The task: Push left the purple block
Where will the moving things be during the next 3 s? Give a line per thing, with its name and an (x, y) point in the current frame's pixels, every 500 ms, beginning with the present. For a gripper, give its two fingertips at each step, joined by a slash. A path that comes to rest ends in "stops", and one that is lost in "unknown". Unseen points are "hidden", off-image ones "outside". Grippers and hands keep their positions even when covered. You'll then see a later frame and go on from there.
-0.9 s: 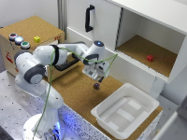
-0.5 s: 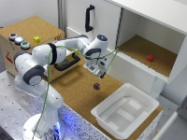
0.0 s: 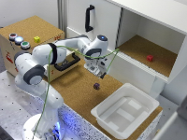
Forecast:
gripper: (101, 74)/(92, 69) (105, 79)/(96, 74) (107, 87)/(97, 82) (102, 87)/(98, 85) (99, 85)/(99, 85) stops

